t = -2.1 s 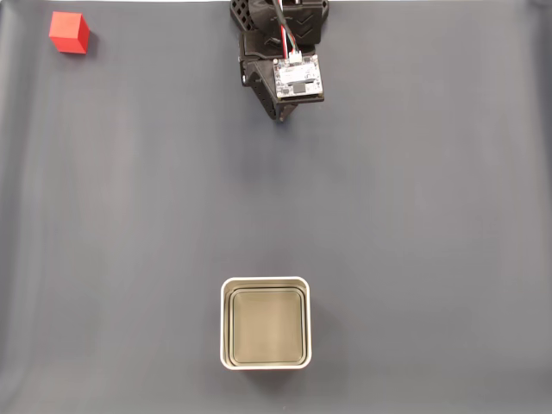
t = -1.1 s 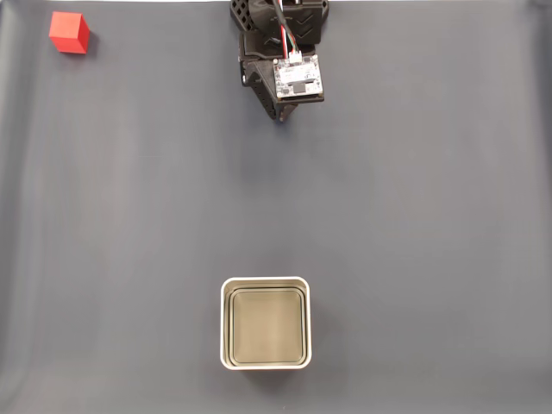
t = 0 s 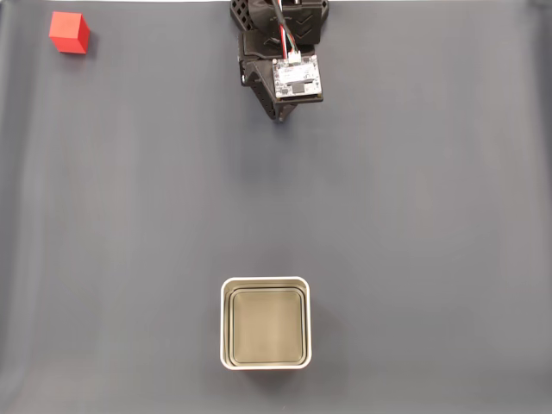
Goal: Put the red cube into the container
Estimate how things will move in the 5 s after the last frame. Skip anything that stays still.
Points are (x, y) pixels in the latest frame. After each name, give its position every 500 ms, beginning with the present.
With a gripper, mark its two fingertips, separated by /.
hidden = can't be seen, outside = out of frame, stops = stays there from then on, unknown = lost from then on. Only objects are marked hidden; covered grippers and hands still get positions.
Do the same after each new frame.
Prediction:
gripper: (273, 111)/(273, 111) (272, 130)/(272, 130) (257, 150)/(257, 150) (178, 135)/(178, 135) (113, 52)/(113, 52) (83, 15)/(85, 37) outside/(69, 43) outside/(50, 60) (69, 12)/(63, 66) (67, 18)/(62, 70) (68, 24)/(66, 55)

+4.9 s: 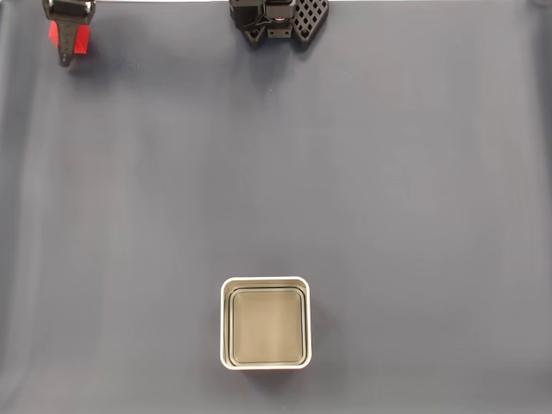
red cube: (69, 33) (70, 31) (67, 32) (46, 66) (98, 169) (184, 251) (244, 291) (255, 306) (255, 309) (268, 313) (271, 312)
gripper: (66, 23)/(64, 61) (71, 25)/(71, 41) (65, 24)/(65, 40) (37, 54)/(41, 72) (77, 170)/(93, 185) (166, 259)/(189, 267) (229, 303)/(253, 307) (237, 319)/(261, 322) (237, 319)/(261, 322) (238, 319)/(280, 325) (238, 319)/(291, 327)

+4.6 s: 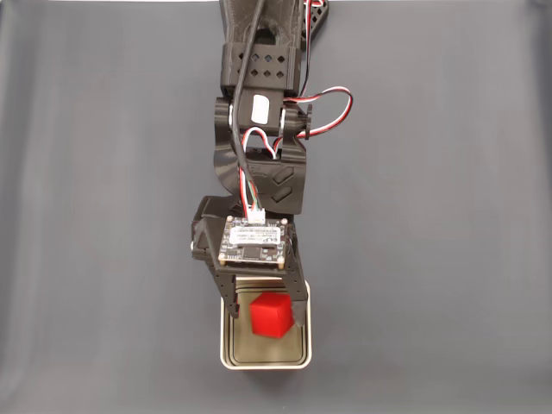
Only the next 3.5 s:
gripper: (238, 319)/(285, 326) (238, 319)/(292, 327) (237, 311)/(262, 315) (254, 219)/(254, 219) (274, 162)/(274, 162) (275, 129)/(275, 129) (274, 108)/(274, 108) (274, 107)/(274, 107)

